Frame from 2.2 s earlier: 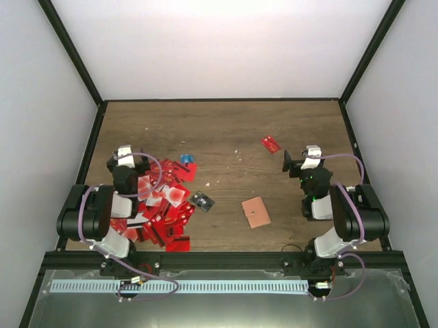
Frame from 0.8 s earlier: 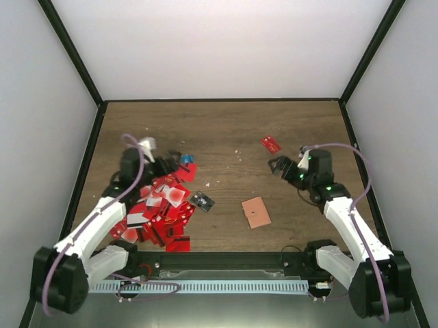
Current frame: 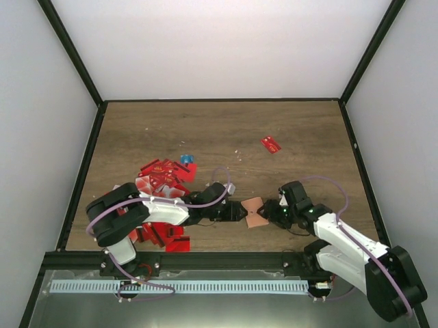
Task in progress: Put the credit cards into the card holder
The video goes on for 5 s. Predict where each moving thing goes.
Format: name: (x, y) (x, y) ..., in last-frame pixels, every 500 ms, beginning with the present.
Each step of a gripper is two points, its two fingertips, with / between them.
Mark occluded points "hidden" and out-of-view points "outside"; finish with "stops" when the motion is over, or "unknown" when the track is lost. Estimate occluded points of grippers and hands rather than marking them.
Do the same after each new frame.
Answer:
pink leather card holder: (255, 213) (250, 211) (238, 191) (229, 179) (223, 173) (222, 170) (225, 174) (228, 176) (232, 173) stops
robot's left gripper: (235, 213)/(247, 213) (240, 211)/(247, 211) (218, 180)/(231, 181) (202, 175)/(221, 181) (210, 181)/(222, 188) (223, 185)/(223, 186) (224, 191)/(224, 192) (228, 198)/(228, 199) (209, 173)/(225, 185) (200, 166)/(218, 174) (210, 170)/(226, 179)
robot's right gripper: (258, 212)/(268, 218) (258, 216)/(259, 216) (246, 197)/(247, 197) (237, 179)/(238, 179) (236, 178)/(236, 178) (233, 178)/(234, 176) (234, 186)/(231, 177) (237, 189)/(234, 184) (234, 179)/(234, 178) stops

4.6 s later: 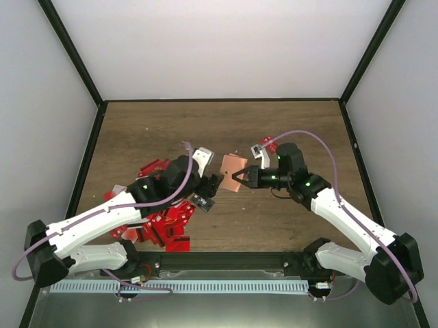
pink leather card holder: (233, 173) (233, 174) (234, 175) (236, 174) (236, 176) (235, 175) (230, 176) (225, 184) (224, 190) (220, 188) (219, 184)
robot's left gripper: (205, 168)/(222, 176) (211, 171)/(228, 180) (212, 169)/(230, 178) (215, 167)/(231, 175) (192, 151)/(208, 155) (168, 152)/(193, 154) (188, 165)/(206, 168) (201, 176)/(210, 181) (208, 181)/(213, 184) stops
robot's right gripper: (233, 176)/(234, 176) (233, 178)/(234, 178) (233, 179)/(235, 179) (234, 178)/(236, 178) (234, 181)/(235, 181) (236, 179)/(237, 179) (231, 177)/(232, 177) (226, 189)/(227, 188) (227, 195)/(227, 195) (226, 192)/(233, 190) (229, 196)/(243, 196)

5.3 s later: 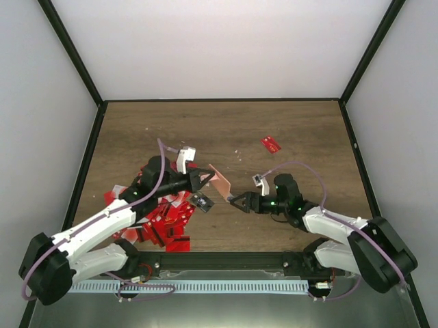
pink leather card holder: (220, 182) (222, 177) (225, 173) (228, 173) (226, 177) (226, 184) (235, 195) (239, 202) stops
robot's left gripper: (214, 173)/(214, 173) (215, 164)/(215, 164) (221, 164)/(221, 164) (222, 163)/(222, 163) (219, 162)/(219, 162) (219, 176)/(219, 176) (222, 192)/(222, 192) (218, 196)/(218, 196) (218, 198)/(218, 198) (217, 200)/(217, 200) (217, 203)/(217, 203)
robot's right gripper: (231, 202)/(242, 203) (232, 194)/(232, 196) (229, 190)/(226, 200) (226, 178)/(221, 188) (228, 178)/(224, 183) (230, 180)/(231, 181) (244, 199)/(246, 200) (246, 195)/(259, 198) (243, 200)/(254, 203) (241, 200)/(251, 203) (238, 201)/(247, 204)

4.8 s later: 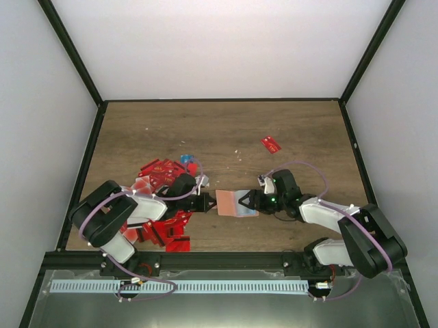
robot's right gripper: (239, 201)/(249, 204) (235, 201)/(243, 204) (244, 197)/(255, 200) (246, 197)/(257, 200) (246, 198)/(258, 200) (245, 200)/(257, 202) (245, 200)/(256, 202) (244, 201)/(256, 203) (245, 202)/(257, 203) (243, 201)/(254, 202) (234, 203)/(245, 204)

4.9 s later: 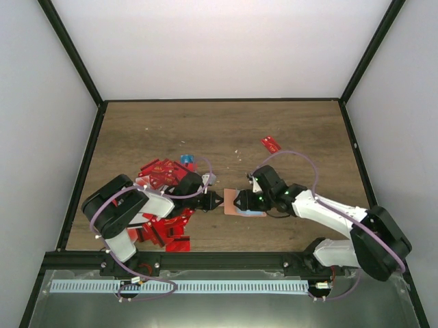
robot's left gripper: (222, 200)/(223, 200) (213, 199)/(220, 199) (210, 202)/(216, 202) (201, 197)/(210, 197) (175, 193)/(188, 192) (166, 198)/(180, 196) (162, 205)/(179, 202) (168, 205)/(186, 204) (172, 206)/(186, 206) (172, 211)/(186, 210) (172, 213)/(190, 213)
robot's right gripper: (234, 203)/(246, 204) (225, 201)/(236, 201) (219, 203)/(230, 204) (219, 202)/(230, 202) (222, 196)/(233, 195) (222, 195)/(234, 194) (213, 191)/(224, 189) (212, 193)/(223, 191) (214, 193)/(225, 191) stops

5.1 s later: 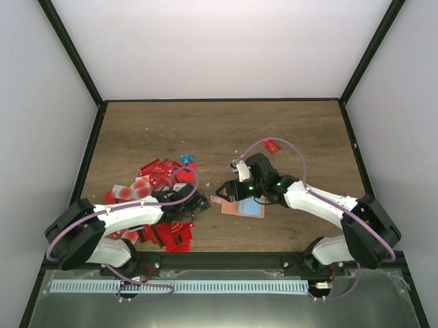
red card with black stripe: hidden hidden hidden hidden (208, 200) (210, 201) (212, 203) (215, 202) (219, 201) (224, 207) (224, 208)
robot's left gripper: (173, 212)/(191, 213) (177, 212)/(191, 212) (174, 214)/(188, 214) (179, 210)/(193, 210) (195, 202)/(207, 202) (203, 200)/(214, 201) (207, 201)/(218, 203) (207, 201)/(220, 205) (199, 191)/(216, 197) (211, 195)/(218, 203) (219, 204)/(222, 208)
robot's right gripper: (216, 193)/(227, 190) (217, 194)/(228, 191) (218, 194)/(229, 191) (218, 194)/(229, 191) (218, 200)/(226, 201) (214, 199)/(221, 201) (212, 197)/(217, 199) (215, 198)/(215, 198) (222, 191)/(222, 191) (228, 200)/(228, 200) (228, 201)/(228, 201)

